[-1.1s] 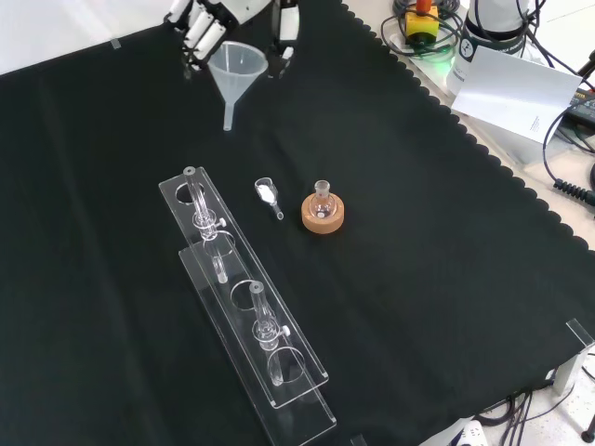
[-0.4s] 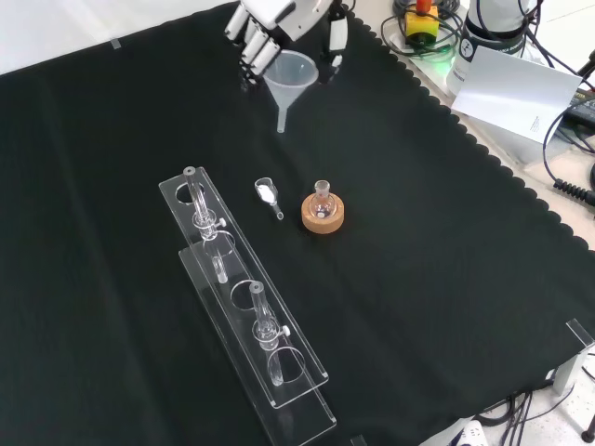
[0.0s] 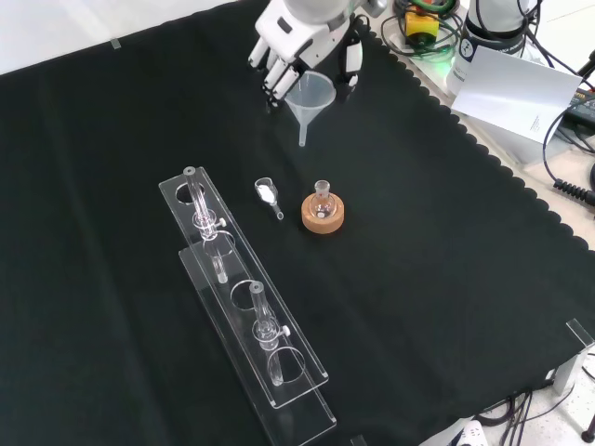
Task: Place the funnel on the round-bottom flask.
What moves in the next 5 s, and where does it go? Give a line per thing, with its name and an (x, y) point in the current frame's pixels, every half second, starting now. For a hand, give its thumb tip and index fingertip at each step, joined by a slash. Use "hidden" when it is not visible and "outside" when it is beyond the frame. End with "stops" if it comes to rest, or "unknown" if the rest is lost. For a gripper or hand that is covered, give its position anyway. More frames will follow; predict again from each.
translucent plastic funnel: (309, 99) (321, 117) (335, 134) (332, 137) (329, 141) (328, 143) (327, 145) (326, 145) (325, 146) (325, 148) (325, 152)
white five-fingered robot hand: (343, 96)/(274, 101) (355, 112)/(288, 122) (367, 127)/(303, 141) (364, 131)/(299, 146) (360, 135)/(295, 150) (358, 138)/(292, 153) (357, 139)/(291, 155) (357, 140)/(291, 156) (356, 141)/(291, 157) (356, 143)/(291, 159) (355, 146)/(293, 162)

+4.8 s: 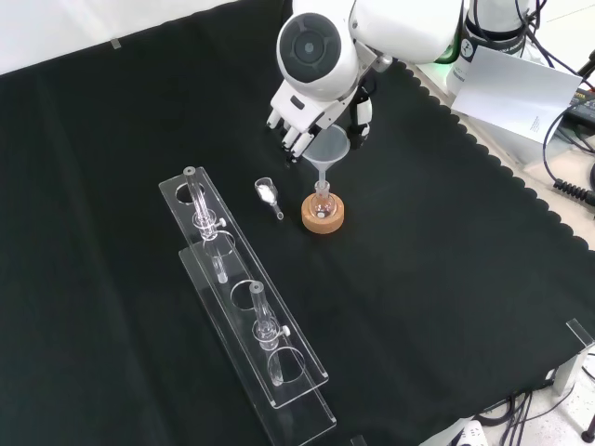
translucent plastic funnel: (325, 151) (324, 154) (324, 156) (325, 159) (324, 157) (323, 158) (324, 160) (325, 163) (322, 163) (318, 167) (313, 171)
white five-fingered robot hand: (356, 145)/(293, 161) (354, 149)/(293, 164) (354, 151)/(293, 166) (356, 153)/(294, 170) (353, 151)/(292, 167) (353, 153)/(291, 168) (354, 155)/(291, 170) (355, 157)/(293, 173) (352, 154)/(289, 171) (353, 149)/(284, 167) (353, 144)/(280, 163)

